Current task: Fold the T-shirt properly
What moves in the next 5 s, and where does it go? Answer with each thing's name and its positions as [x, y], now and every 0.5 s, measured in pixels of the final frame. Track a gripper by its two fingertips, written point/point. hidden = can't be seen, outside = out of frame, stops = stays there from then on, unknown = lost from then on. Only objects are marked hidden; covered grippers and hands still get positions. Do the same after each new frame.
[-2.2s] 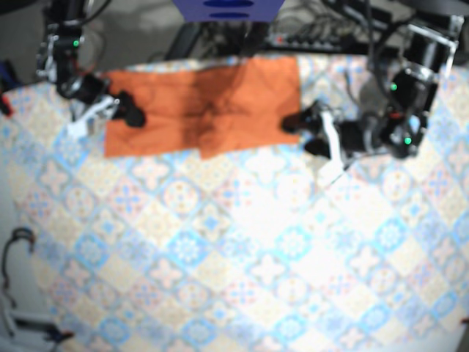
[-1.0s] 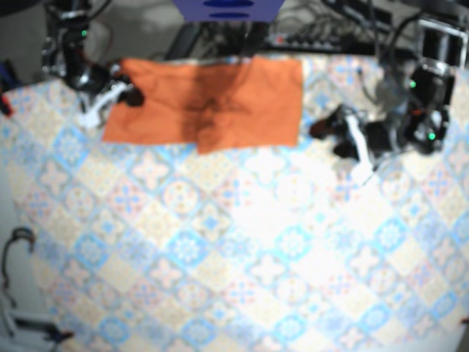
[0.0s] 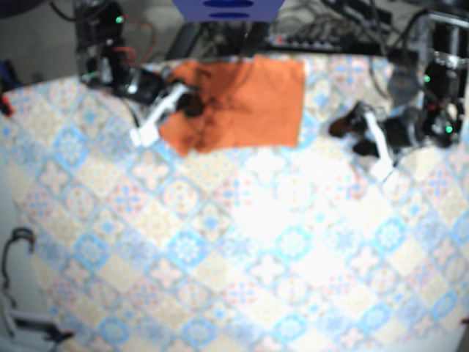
orange T-shirt: [232, 105] [233, 105] [242, 104] [245, 105] [247, 105] [250, 105] stops
robot's left gripper: [355, 140]/[336, 122] [356, 138]/[337, 120] [360, 134]/[340, 116] [364, 133]/[344, 114] [364, 133]/[344, 114] [366, 133]/[345, 114] [368, 133]/[348, 113] [372, 132]/[352, 112] stops
robot's right gripper: [202, 103]/[201, 103] [200, 101]/[199, 102] [218, 97]/[216, 98] [228, 106]/[226, 107] [239, 111]/[237, 112] [241, 106]/[239, 107] [261, 105]/[259, 106] [261, 106]/[259, 107] [265, 103]/[255, 110] [267, 102]/[254, 110] [269, 101]/[252, 112]

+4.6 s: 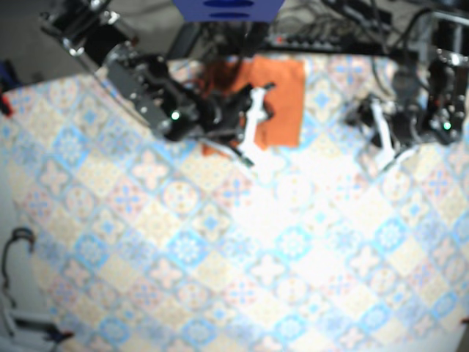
robot's left gripper: [374, 132]/[353, 112] [374, 132]/[354, 112] [376, 132]/[355, 112] [376, 132]/[355, 112] [380, 132]/[359, 111] [381, 131]/[360, 110] [380, 130]/[359, 109] [380, 131]/[360, 110] [380, 131]/[360, 110] [385, 130]/[365, 109] [390, 127]/[370, 105]
robot's right gripper: [267, 103]/[255, 111] [270, 101]/[253, 112] [266, 104]/[248, 116] [262, 106]/[244, 118] [277, 105]/[262, 119] [255, 147]/[239, 158] [217, 124]/[208, 129] [218, 93]/[210, 99] [231, 89]/[223, 96] [250, 91]/[243, 100] [238, 115]/[233, 122]

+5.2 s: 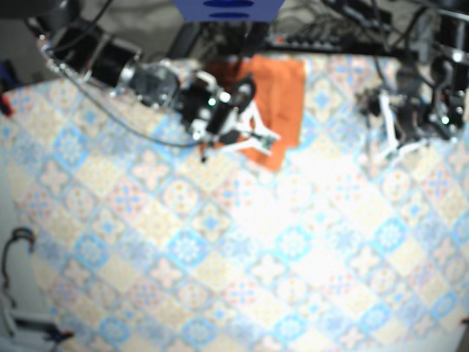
robot's left gripper: [390, 125]/[369, 103] [391, 125]/[370, 104] [395, 125]/[374, 103] [397, 124]/[376, 102] [397, 124]/[377, 102] [398, 120]/[378, 98] stops
robot's right gripper: [234, 117]/[230, 123] [225, 89]/[222, 95] [225, 91]/[222, 97] [220, 65]/[217, 71] [214, 93]/[211, 100] [216, 85]/[213, 91] [218, 91]/[215, 96] [227, 105]/[224, 110] [243, 91]/[240, 95] [244, 91]/[240, 94] [239, 89]/[236, 93]

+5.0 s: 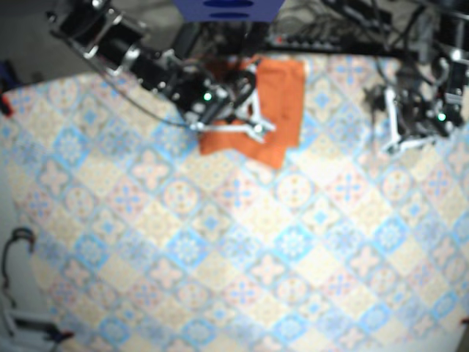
robot's left gripper: [401, 122]/[381, 99] [401, 122]/[381, 100] [361, 141]/[352, 109] [341, 142]/[341, 108] [357, 126]/[360, 93] [371, 123]/[375, 90] [363, 98]/[372, 67] [363, 99]/[371, 67] [363, 98]/[371, 66] [363, 98]/[371, 67] [365, 99]/[372, 77]
robot's right gripper: [239, 89]/[236, 93] [248, 105]/[244, 109] [219, 149]/[209, 158] stops

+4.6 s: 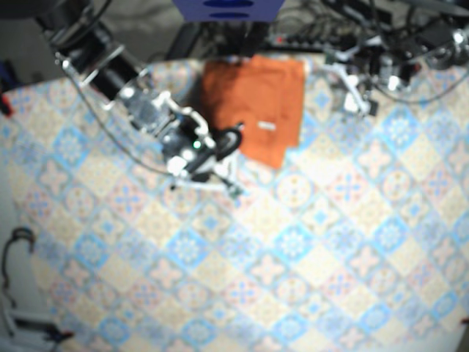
orange T-shirt: [253, 109] [253, 109] [253, 109] [253, 109] [253, 109] [253, 109] [253, 109] [250, 110] [252, 121] [253, 129] [255, 132]
robot's left gripper: [363, 98]/[371, 66] [362, 97]/[368, 82] [333, 77]/[339, 68] [329, 66]/[335, 58] [312, 65]/[318, 57] [305, 62]/[305, 61] [308, 70]/[308, 70] [307, 77]/[307, 76] [316, 130]/[316, 130] [321, 145]/[321, 145] [329, 168]/[329, 168]
robot's right gripper: [219, 151]/[208, 160] [219, 151]/[208, 160] [222, 148]/[211, 157] [223, 150]/[212, 158] [224, 151]/[213, 159] [224, 151]/[213, 160] [220, 147]/[209, 155] [211, 137]/[201, 145] [206, 135]/[196, 143] [201, 129]/[192, 138] [201, 124]/[193, 133]

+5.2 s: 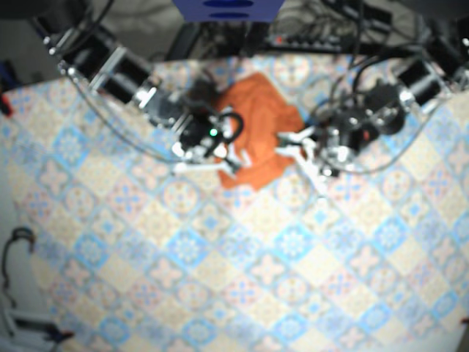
orange T-shirt: [256, 132] [256, 132] [256, 132] [256, 132] [254, 133] [251, 135] [247, 137] [242, 134] [239, 131] [234, 126] [232, 123]
robot's left gripper: [330, 168]/[330, 168] [349, 130]/[349, 130] [334, 121]/[334, 121] [317, 133]/[317, 133] [318, 150]/[318, 150] [318, 160]/[318, 159] [304, 167]/[304, 167] [299, 174]/[299, 174] [299, 176]/[299, 176] [299, 173]/[299, 172] [298, 171]/[298, 171]
robot's right gripper: [201, 124]/[192, 134] [199, 126]/[191, 135] [199, 125]/[191, 135] [200, 122]/[191, 132] [200, 120]/[191, 129] [200, 118]/[193, 127] [201, 117]/[195, 126] [186, 102]/[181, 112] [186, 101]/[181, 111] [188, 93]/[180, 104] [190, 118]/[181, 129]

